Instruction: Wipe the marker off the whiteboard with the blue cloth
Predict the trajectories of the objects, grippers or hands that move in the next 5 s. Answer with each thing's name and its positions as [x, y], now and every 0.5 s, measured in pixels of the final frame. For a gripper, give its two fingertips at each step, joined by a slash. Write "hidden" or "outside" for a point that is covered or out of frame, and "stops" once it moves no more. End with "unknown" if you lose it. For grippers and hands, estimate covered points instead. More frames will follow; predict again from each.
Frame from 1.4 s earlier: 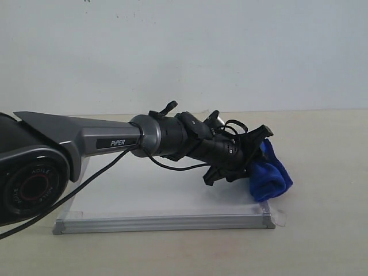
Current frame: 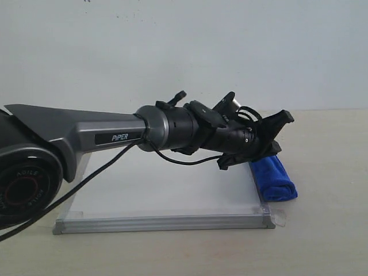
robot's left gripper: [282, 147]/[283, 146] [275, 169]/[276, 168] [297, 134]/[299, 133] [299, 133]/[302, 133] [120, 122]/[122, 123] outside outside outside outside outside outside

